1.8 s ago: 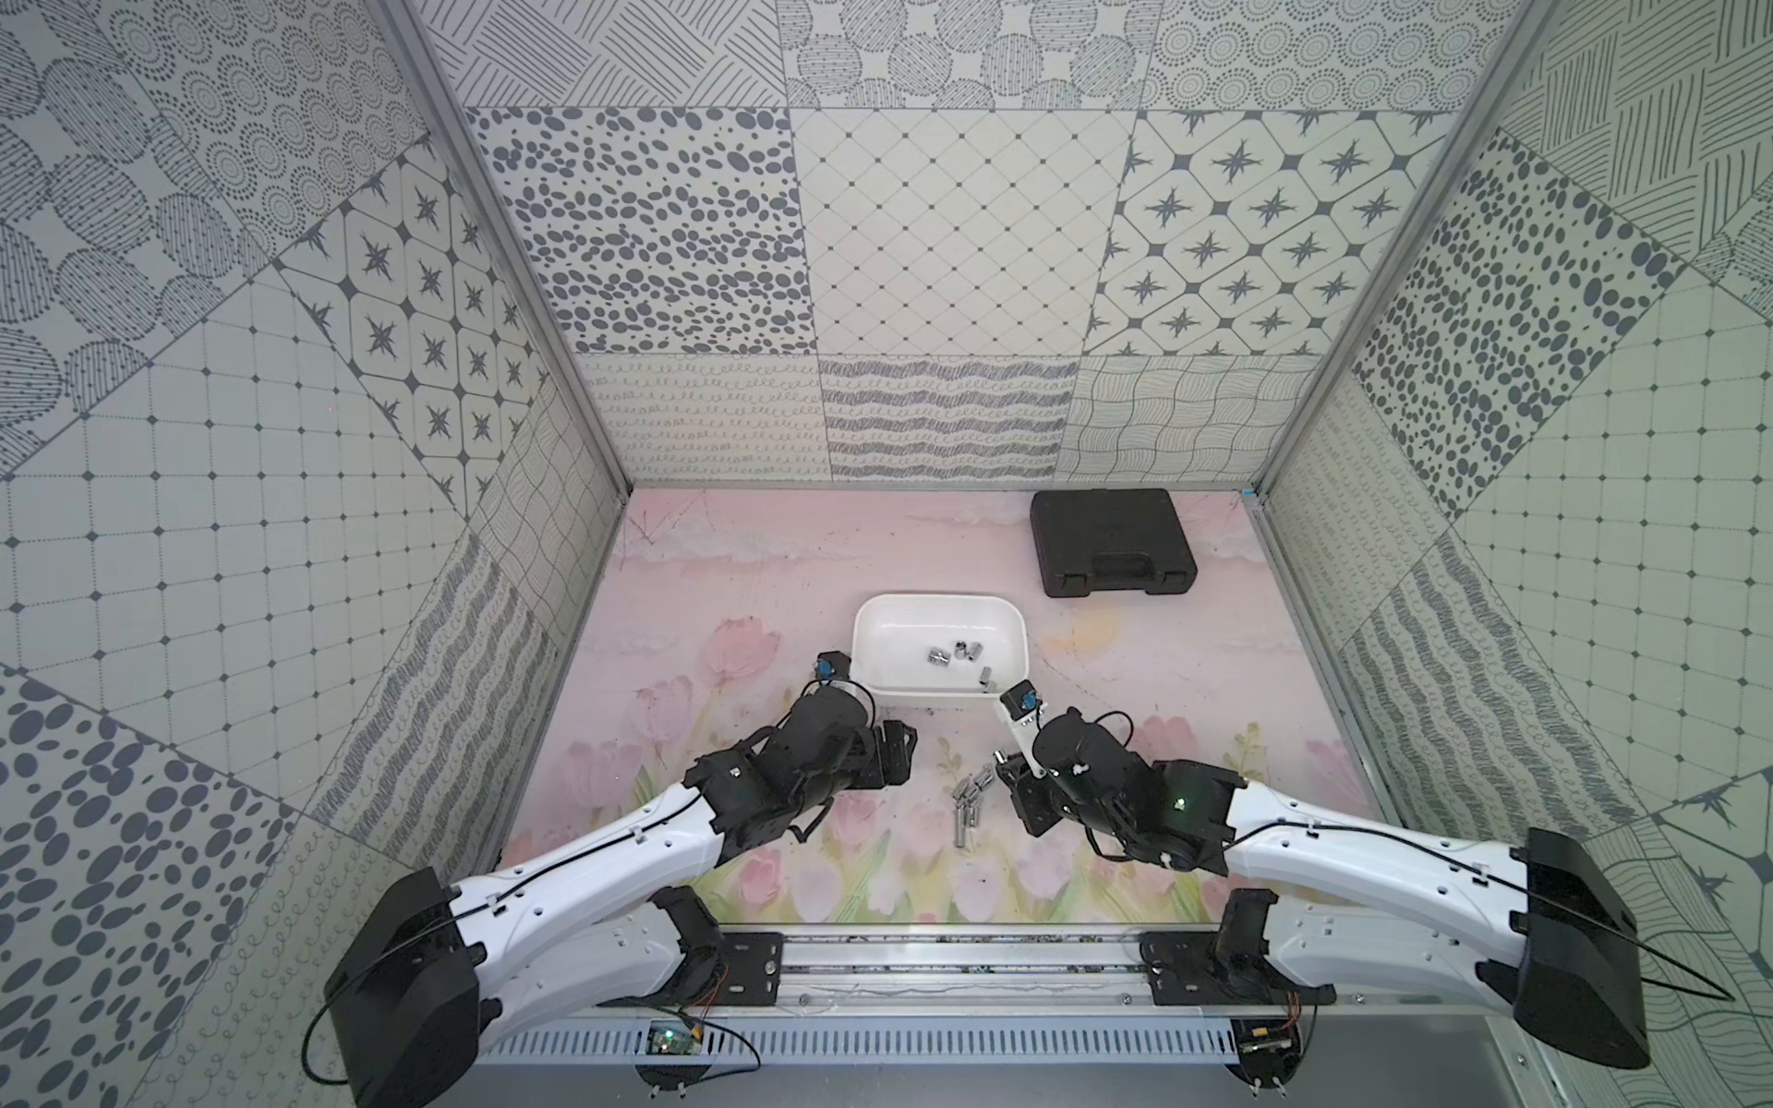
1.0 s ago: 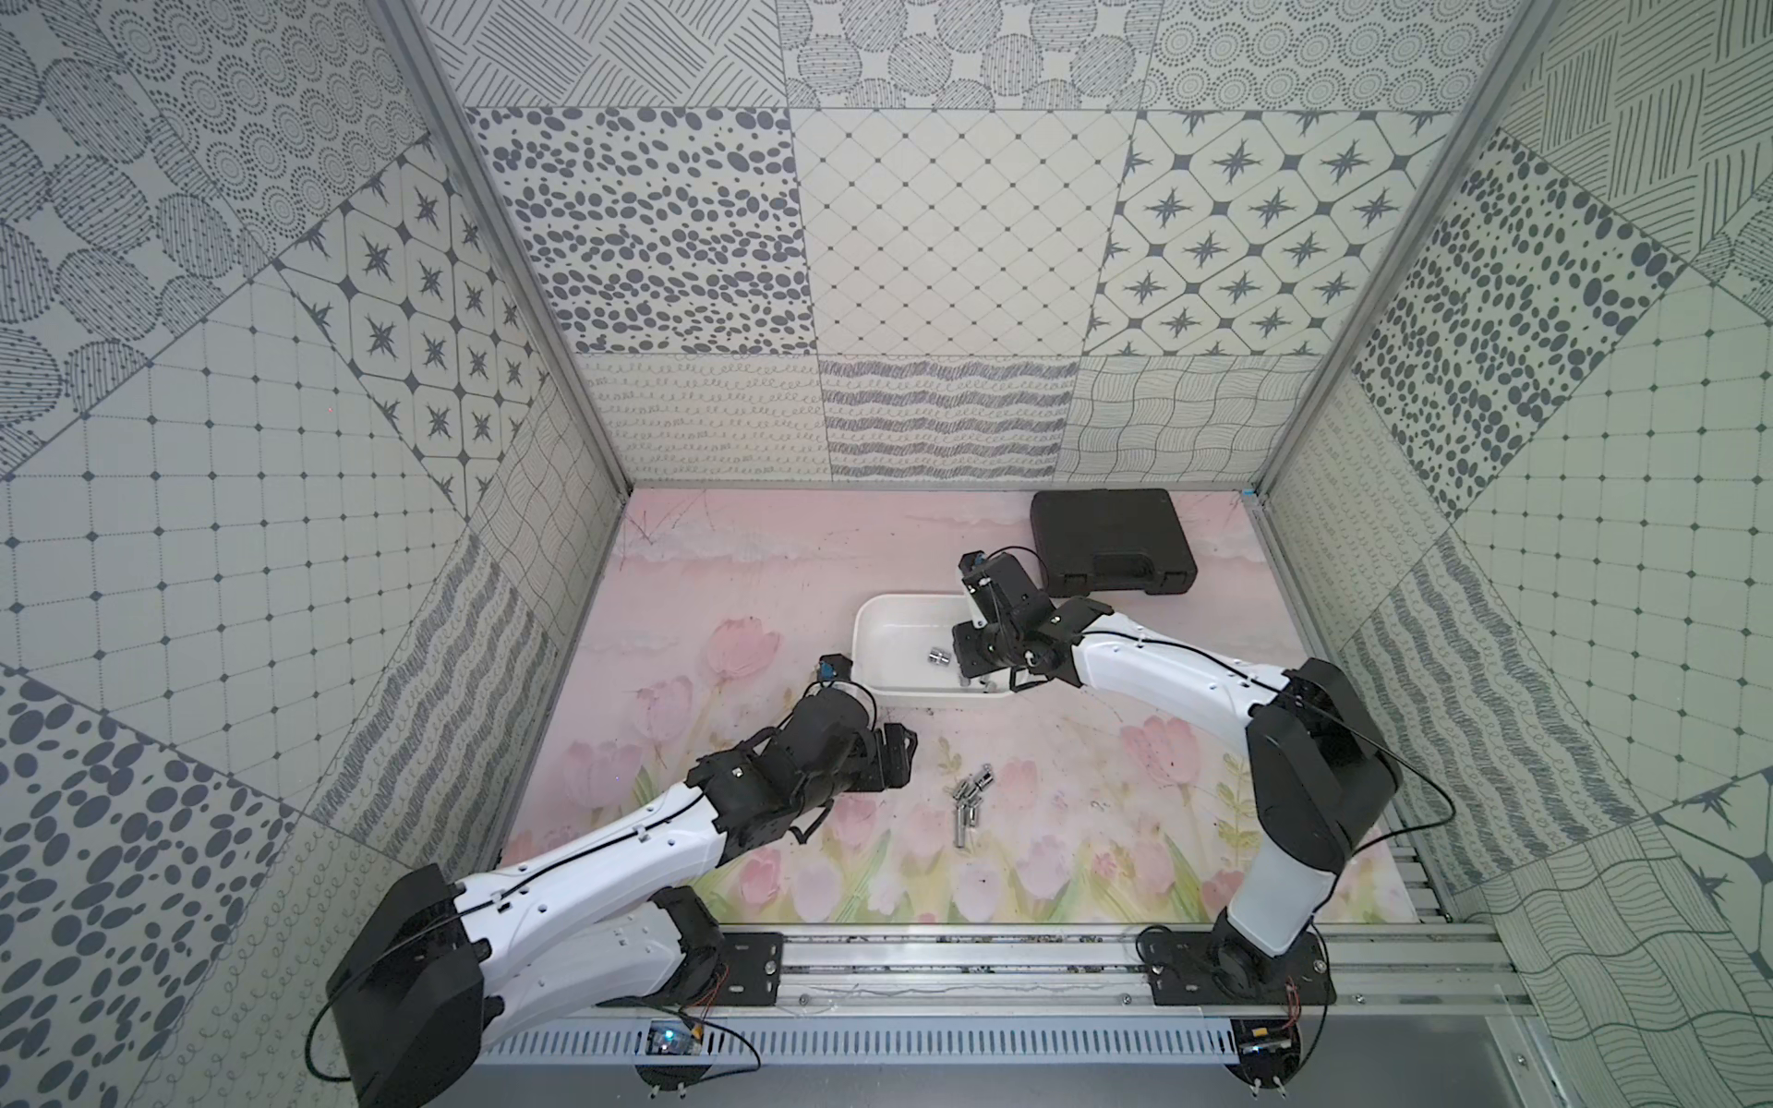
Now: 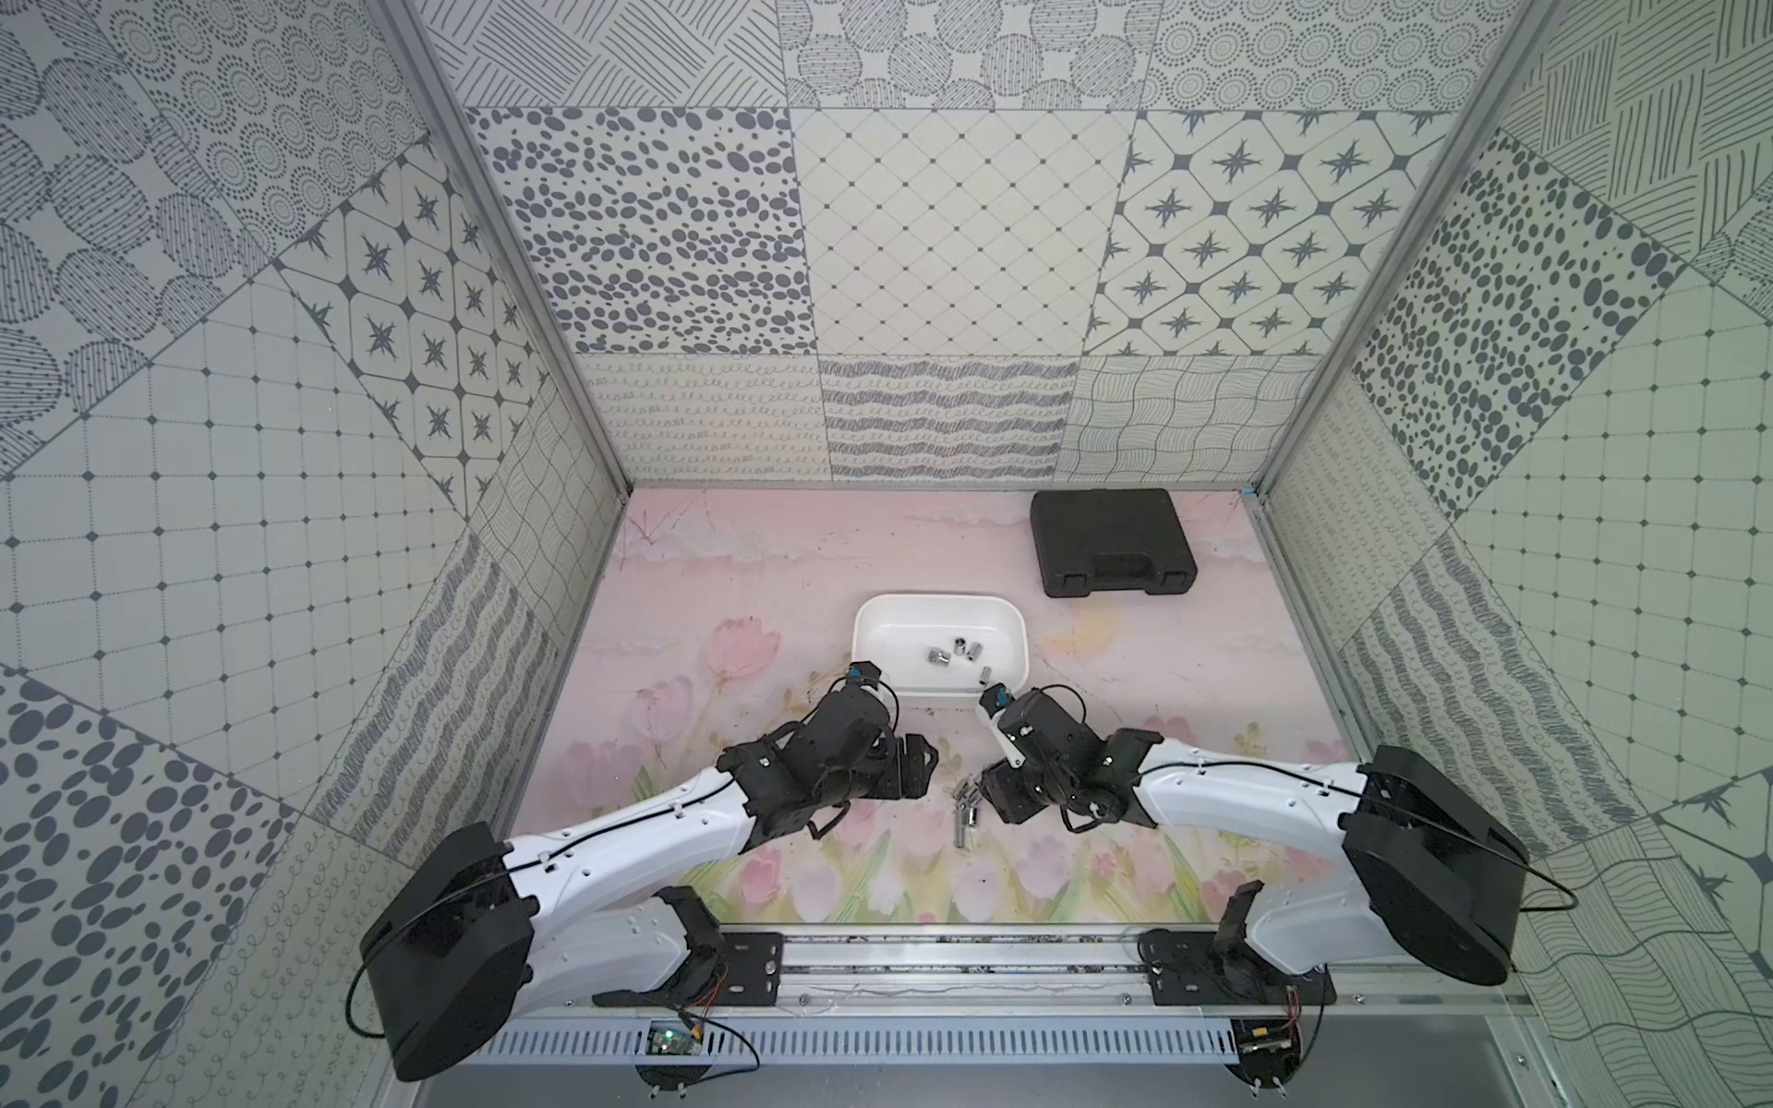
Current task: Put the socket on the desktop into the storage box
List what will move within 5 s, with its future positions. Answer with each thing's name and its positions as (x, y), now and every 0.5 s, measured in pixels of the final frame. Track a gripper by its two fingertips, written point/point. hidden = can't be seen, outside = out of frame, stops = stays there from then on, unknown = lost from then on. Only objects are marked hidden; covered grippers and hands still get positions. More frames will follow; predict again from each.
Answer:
right gripper: (989, 792)/(981, 776) (985, 788)/(979, 774) (983, 784)/(978, 773) (983, 782)/(978, 771) (985, 780)/(979, 769) (992, 775)/(987, 761) (981, 733)/(975, 717) (960, 674)/(954, 655) (1010, 707)/(1002, 688) (1026, 771)/(1018, 752) (1028, 803)/(1020, 785)

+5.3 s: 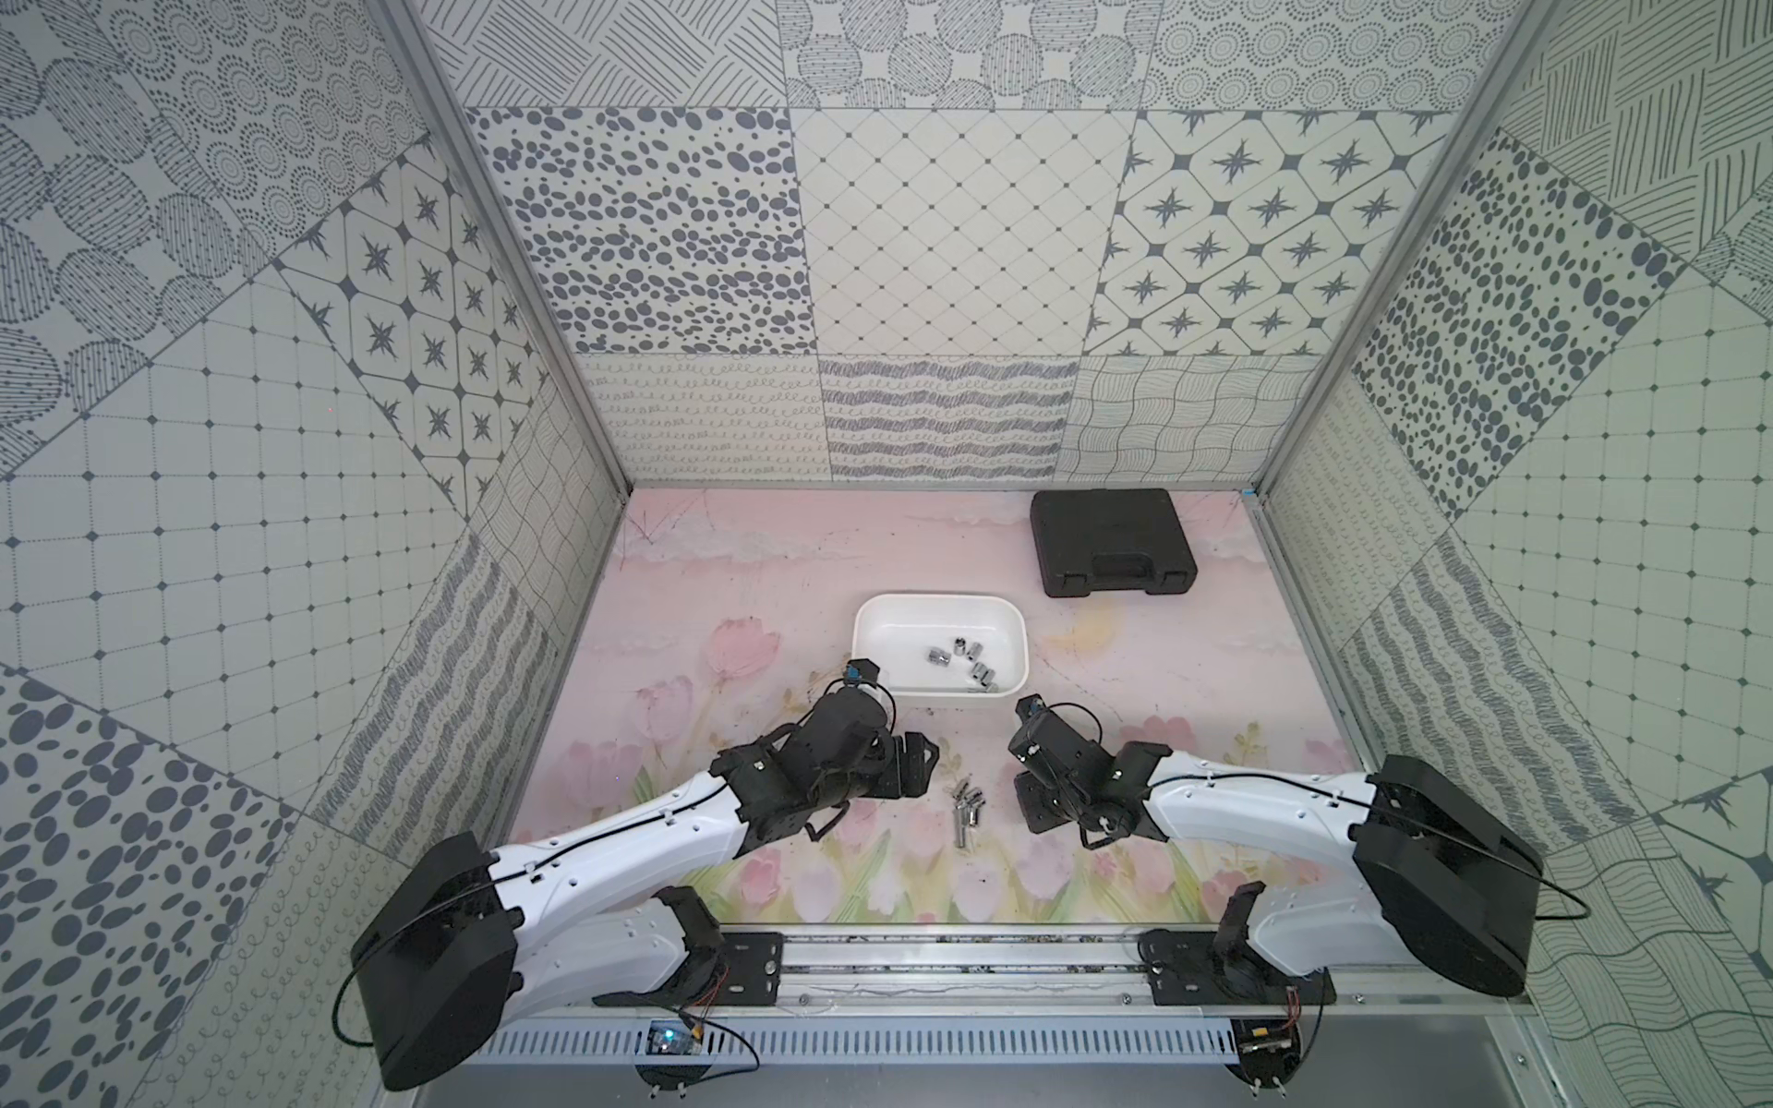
right gripper: (1025, 801)/(1017, 784) (1019, 795)/(1014, 784) (1019, 789)/(1014, 777) (995, 736)/(990, 723) (961, 667)/(958, 650) (1021, 722)/(1010, 702) (1015, 803)/(1004, 787) (1002, 816)/(992, 799) (989, 824)/(981, 806) (975, 825)/(968, 808) (971, 822)/(965, 806)

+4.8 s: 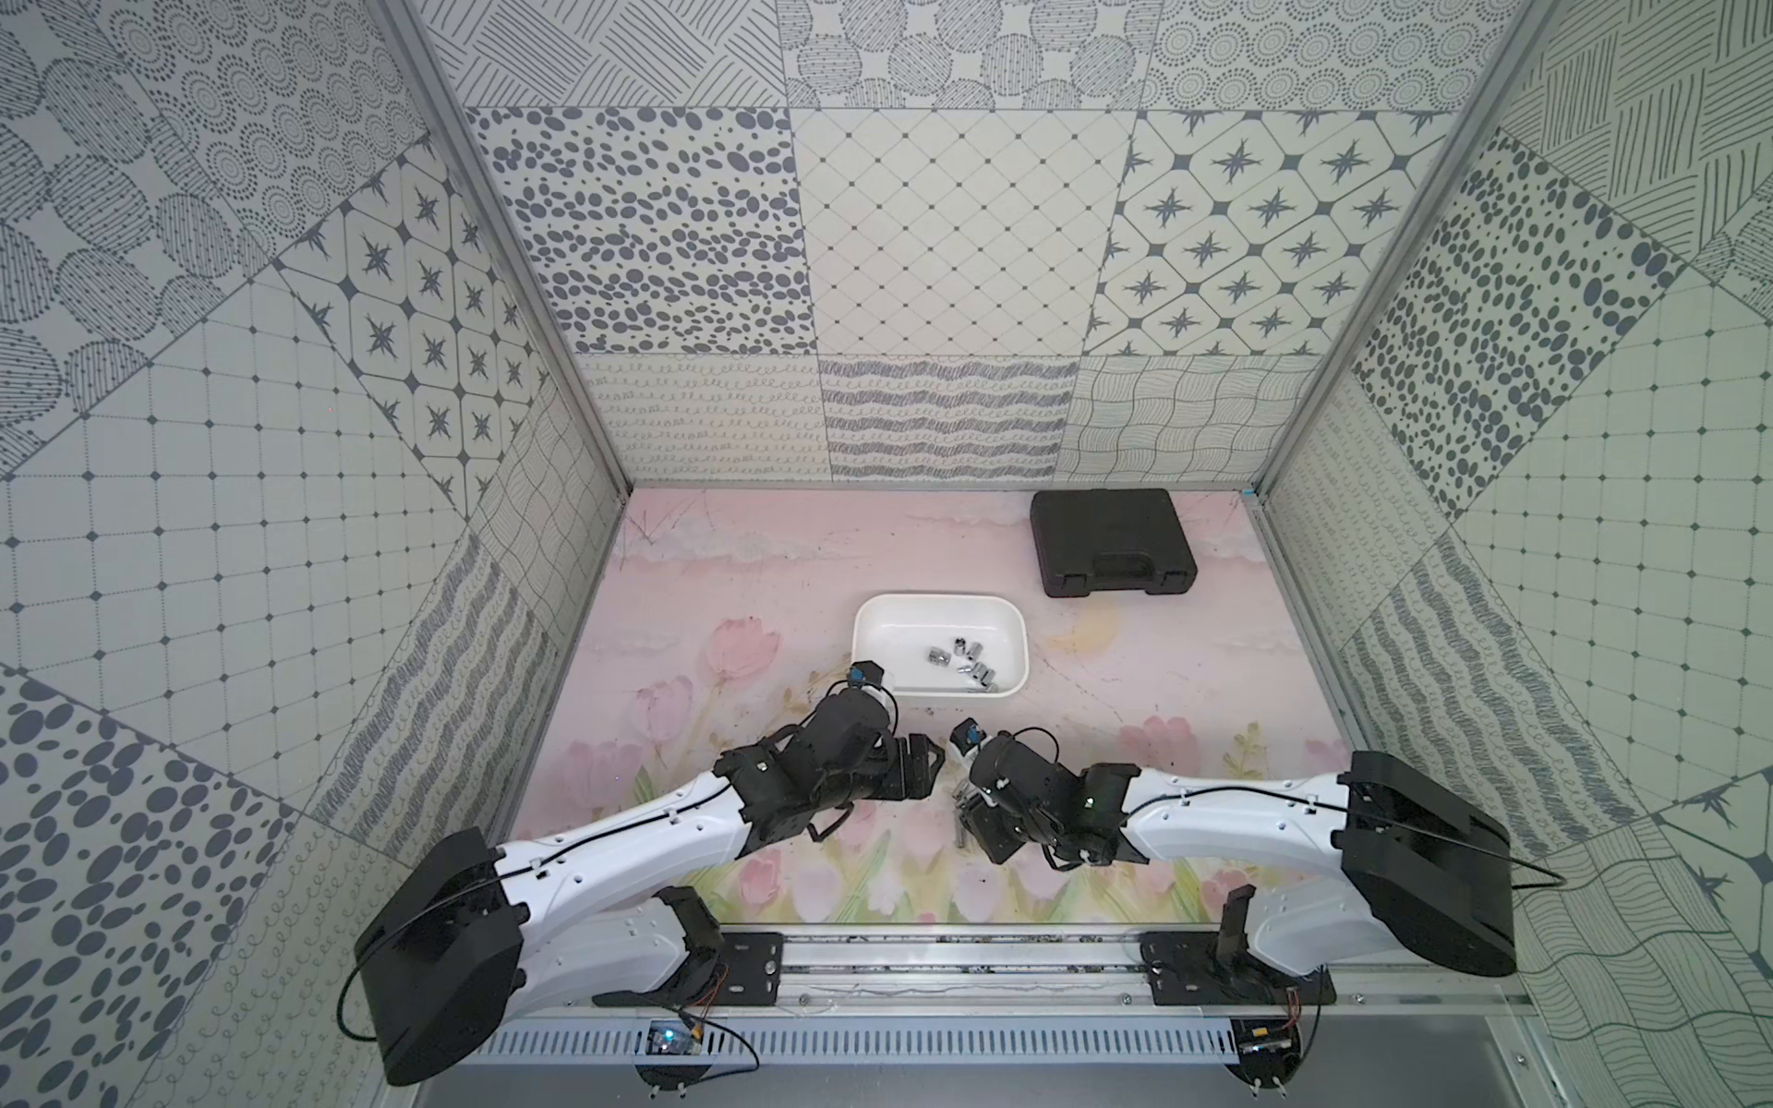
small silver socket: hidden hidden hidden hidden hidden (980, 778) (977, 723) (975, 679) stops
right gripper: (970, 823)/(964, 806) (972, 820)/(967, 806) (972, 818)/(967, 806) (972, 817)/(967, 806) (974, 811)/(970, 799) (981, 784)/(980, 770) (981, 730)/(977, 715) (984, 707)/(979, 690) (1003, 809)/(997, 790) (1012, 869)/(1006, 850) (1005, 865)/(1002, 850)

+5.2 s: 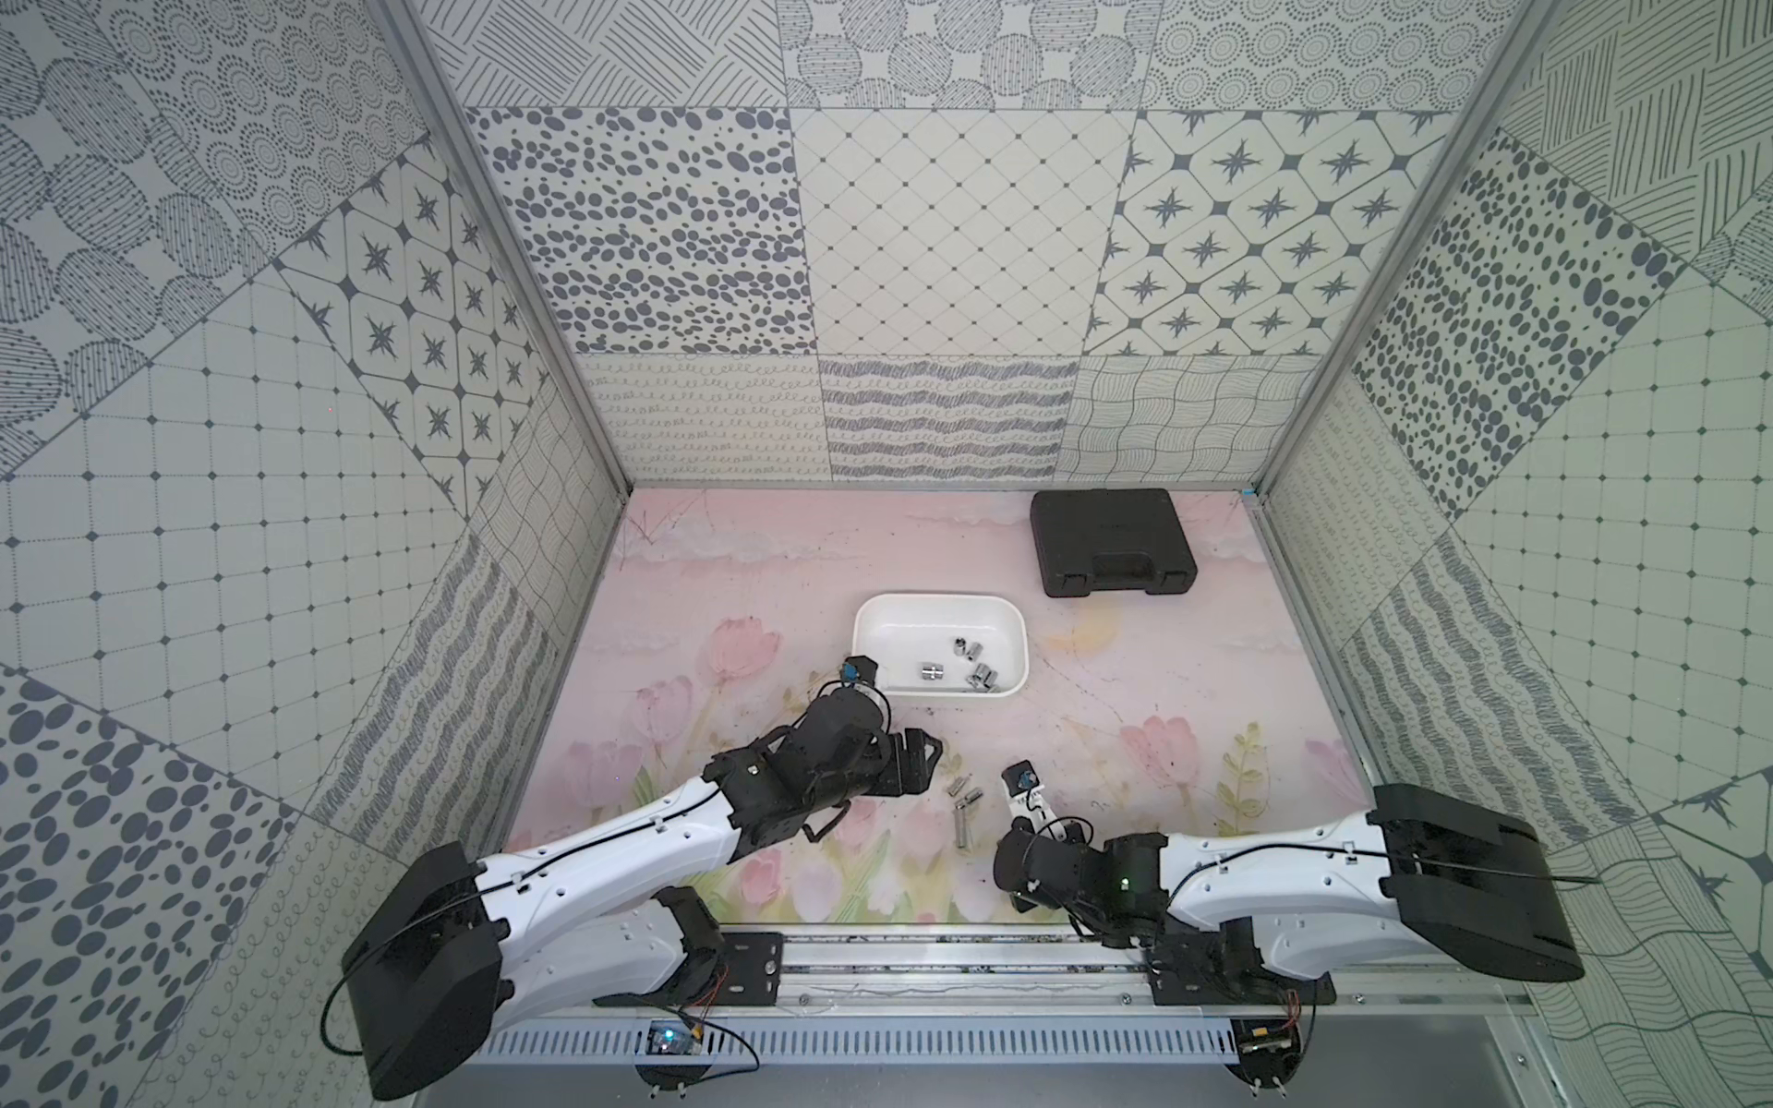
right gripper: (1003, 864)/(1000, 850) (997, 861)/(994, 847) (986, 762)/(982, 748) (968, 669)/(963, 653) (975, 673)/(970, 654) (957, 760)/(955, 739) (931, 864)/(934, 842) (922, 859)/(925, 843) (929, 862)/(932, 848) (961, 817)/(961, 802) (968, 702)/(966, 686)

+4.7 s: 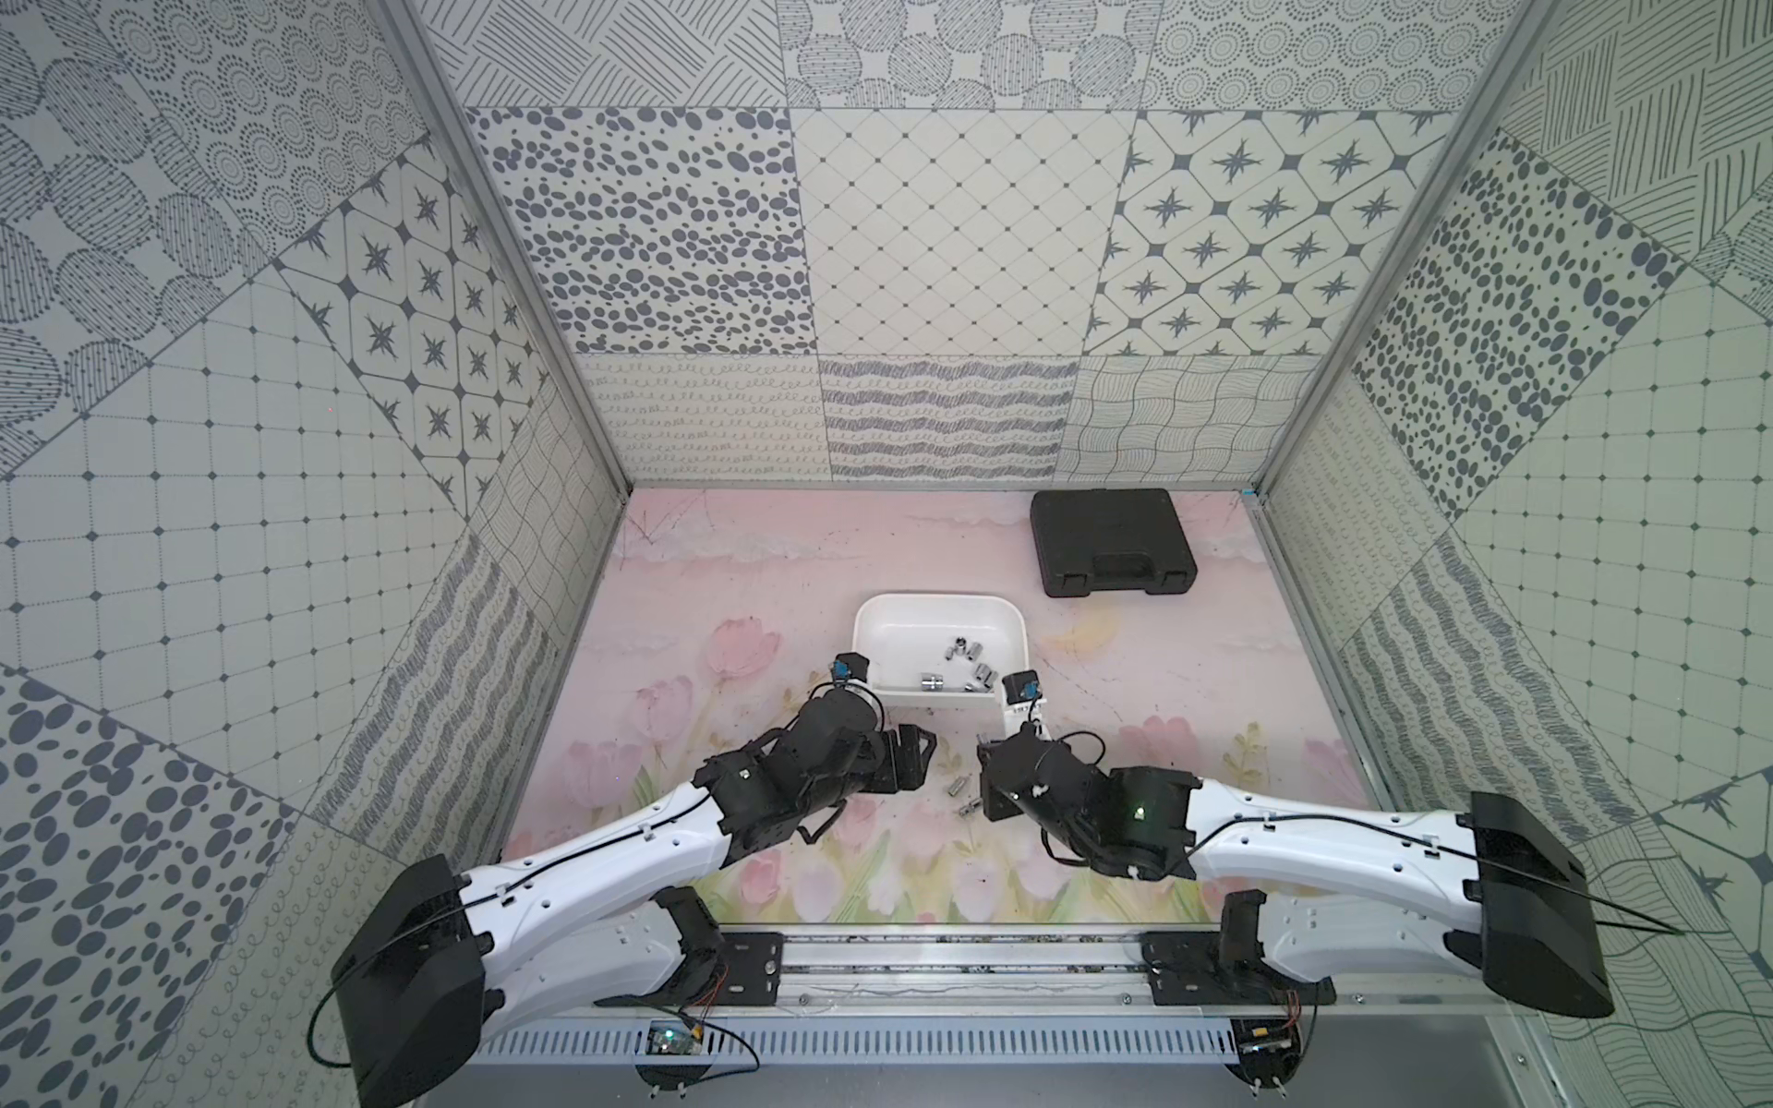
long silver socket: (970, 806) (978, 814) (983, 828) (988, 835) (993, 842) hidden hidden hidden hidden hidden (981, 829)
right gripper: (983, 767)/(981, 751) (958, 659)/(956, 643) (983, 692)/(975, 673) (992, 766)/(983, 747) (1000, 840)/(991, 821) (996, 868)/(989, 849) (985, 863)/(981, 844) (977, 851)/(977, 836) (981, 834)/(978, 820) (982, 768)/(976, 755) (986, 768)/(976, 752)

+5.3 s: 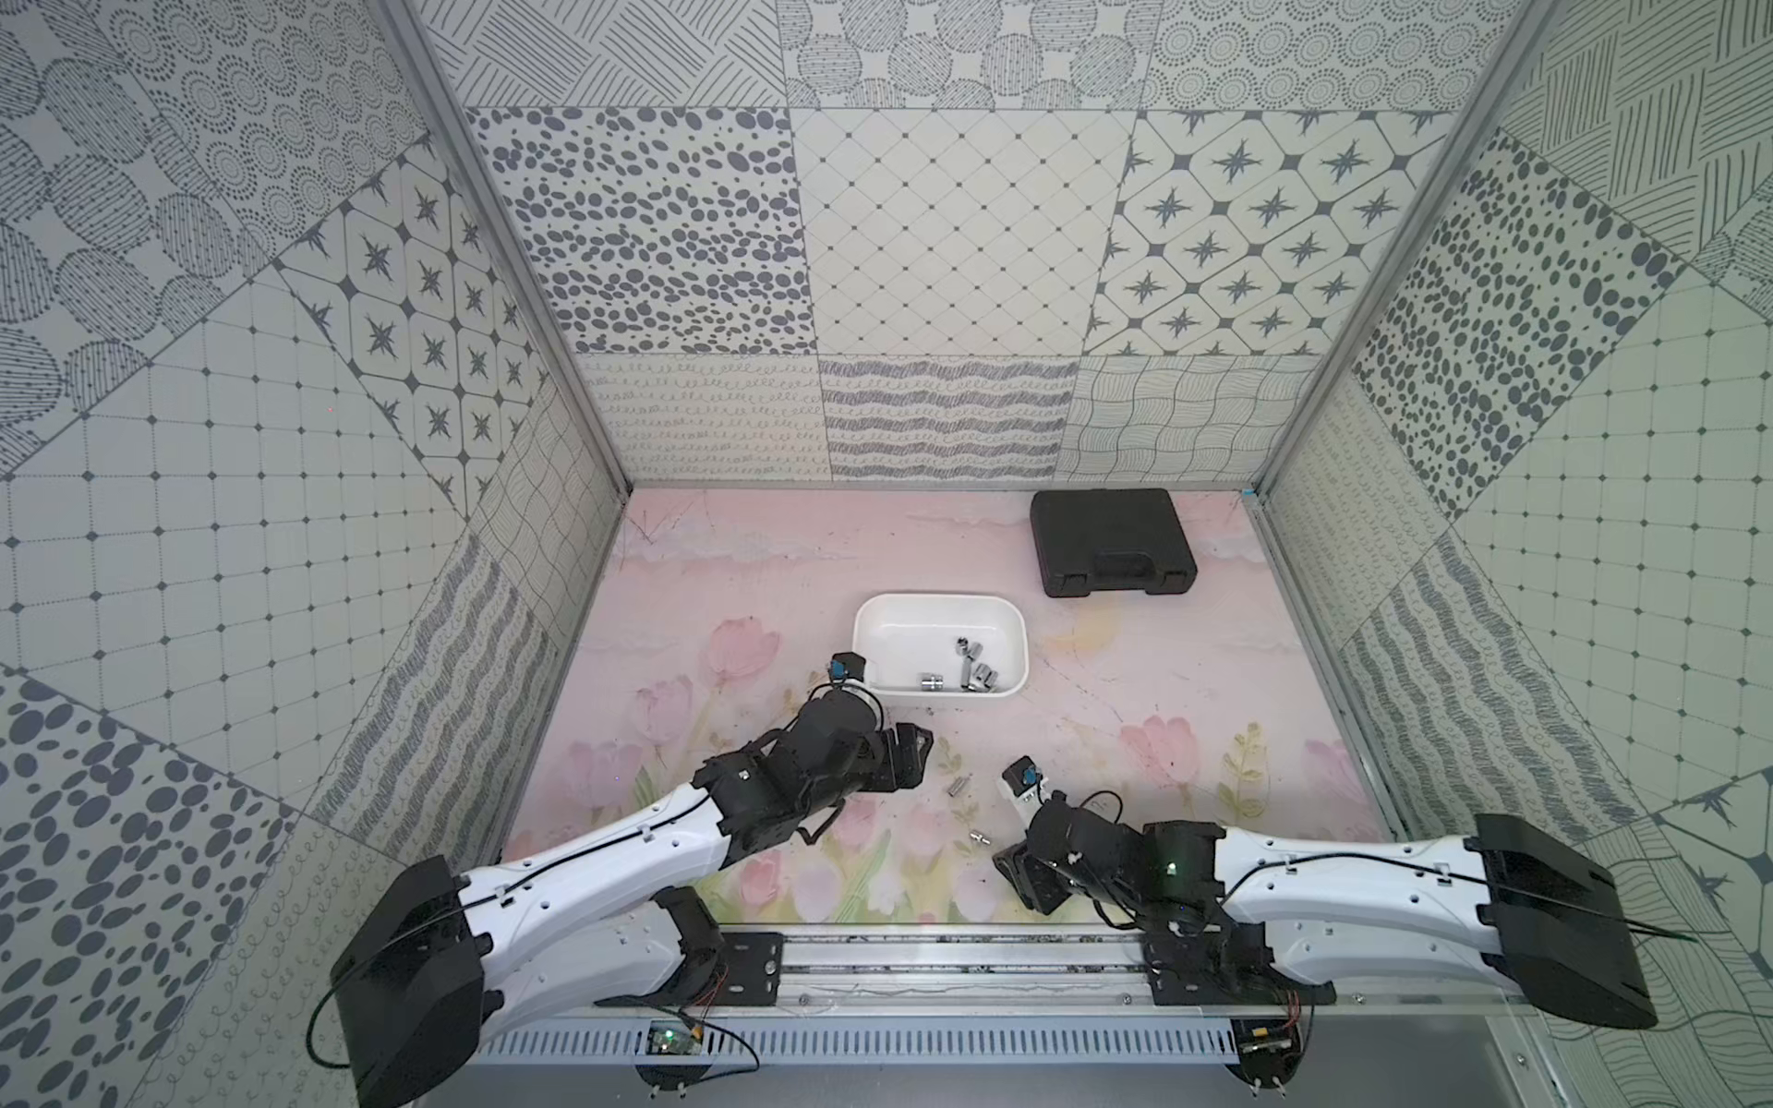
long silver socket: (981, 839) hidden hidden hidden hidden hidden hidden hidden (945, 659) stops
left gripper: (931, 734)/(920, 778) (925, 734)/(914, 778) (878, 803)/(881, 834) (889, 806)/(897, 834) (889, 795)/(895, 825) (862, 748)/(870, 778) stops
right gripper: (1006, 878)/(994, 859) (972, 867)/(961, 848) (967, 861)/(958, 845) (978, 859)/(972, 845) (975, 717)/(970, 704) (942, 645)/(936, 629) (946, 706)/(939, 688) (950, 766)/(942, 748) (953, 813)/(945, 794) stops

